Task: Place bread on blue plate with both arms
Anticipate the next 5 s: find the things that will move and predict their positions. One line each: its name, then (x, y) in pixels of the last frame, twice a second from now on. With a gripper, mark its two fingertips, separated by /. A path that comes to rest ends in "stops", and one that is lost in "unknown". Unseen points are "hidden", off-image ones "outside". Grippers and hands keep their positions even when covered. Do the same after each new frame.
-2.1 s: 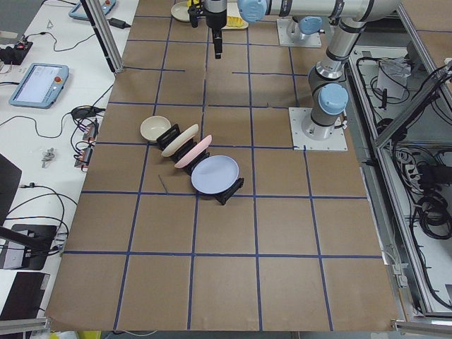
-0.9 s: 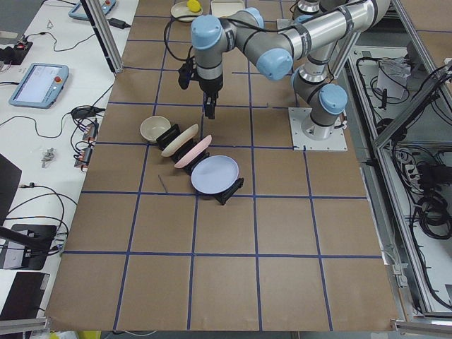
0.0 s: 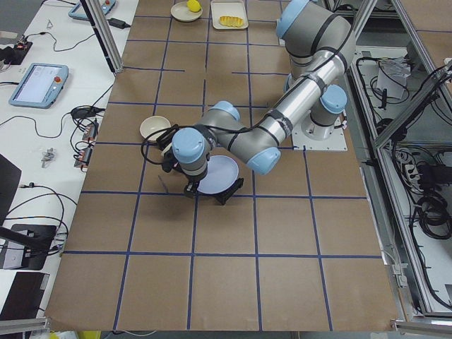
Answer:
blue plate: (215, 174) (215, 174) (215, 174) (222, 160) (233, 140) (233, 116) (221, 88) (208, 60) (204, 52) (205, 59) (207, 66)
yellow ridged bread: (231, 21) (231, 21) (231, 21) (231, 21) (231, 20) (231, 17) (232, 11) (232, 5) hidden hidden hidden
robot's left gripper: (194, 197)/(203, 175) (192, 198)/(201, 179) (196, 195)/(200, 185) (198, 188)/(198, 186) (209, 163)/(210, 162) (219, 132)/(220, 131) (208, 86)/(208, 85) (202, 68)/(202, 67) (200, 54)/(200, 52) (200, 62)/(199, 49) (197, 87)/(199, 70)
robot's right gripper: (229, 4)/outside (232, 16)/(235, 7) (230, 21)/(233, 13) (231, 24)/(234, 16) (229, 27)/(231, 19) (228, 26)/(229, 21) (227, 20)/(228, 18) (229, 11)/(229, 8) outside (211, 1)/outside (213, 26)/(213, 24)

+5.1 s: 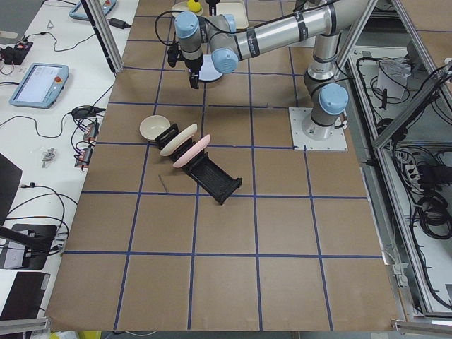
yellow ridged bread: hidden hidden (212, 57) (212, 59) (213, 63) stops
robot's left gripper: (200, 89)/(202, 73) (212, 80)/(214, 63) (227, 77)/(228, 61) (228, 74)/(228, 57) (231, 73)/(227, 56) (232, 72)/(228, 56) (231, 71)/(228, 54) (227, 70)/(225, 53) stops
robot's right gripper: (213, 33)/(213, 32) (213, 54)/(213, 53) (213, 62)/(212, 60) (212, 68)/(211, 66) (212, 71)/(210, 66) (211, 70)/(206, 60) (201, 47)/(196, 36) (190, 12)/(189, 1) outside outside outside

